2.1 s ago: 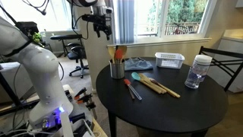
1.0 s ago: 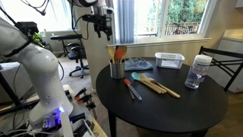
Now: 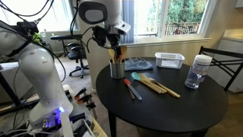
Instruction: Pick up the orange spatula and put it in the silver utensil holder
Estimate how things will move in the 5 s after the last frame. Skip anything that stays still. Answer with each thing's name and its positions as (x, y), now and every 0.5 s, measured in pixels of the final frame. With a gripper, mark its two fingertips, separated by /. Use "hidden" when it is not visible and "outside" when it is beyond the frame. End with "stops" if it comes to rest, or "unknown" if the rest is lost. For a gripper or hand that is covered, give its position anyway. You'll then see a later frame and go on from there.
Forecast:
gripper: (117, 58)/(113, 49) (125, 72)/(124, 61) (130, 79)/(132, 68) (132, 81)/(139, 72) (131, 83)/(139, 75) (128, 84)/(136, 78) (125, 87)/(133, 82) (124, 89)/(132, 85) (124, 89)/(133, 85) (124, 89)/(133, 85) (126, 89)/(132, 86)

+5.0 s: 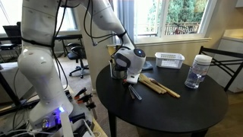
orange spatula with clear handle: (132, 89) (133, 86) (134, 82) (134, 76) (132, 65) (130, 53) (129, 46) hidden hidden hidden hidden
gripper: (126, 89)/(132, 86) (128, 88)/(130, 88) (130, 86)/(132, 85) (133, 75)/(135, 74) (133, 60)/(135, 59) (131, 49)/(132, 47) (125, 44)/(126, 43) (120, 46)/(122, 44) (113, 42)/(115, 41) (110, 42)/(112, 41) (114, 44)/(116, 43)

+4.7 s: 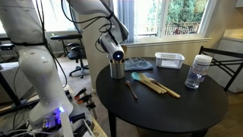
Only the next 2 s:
gripper: (111, 43)/(113, 42) (115, 45)/(117, 44) (114, 48)/(117, 47) (112, 50)/(119, 48) (112, 50)/(119, 48)

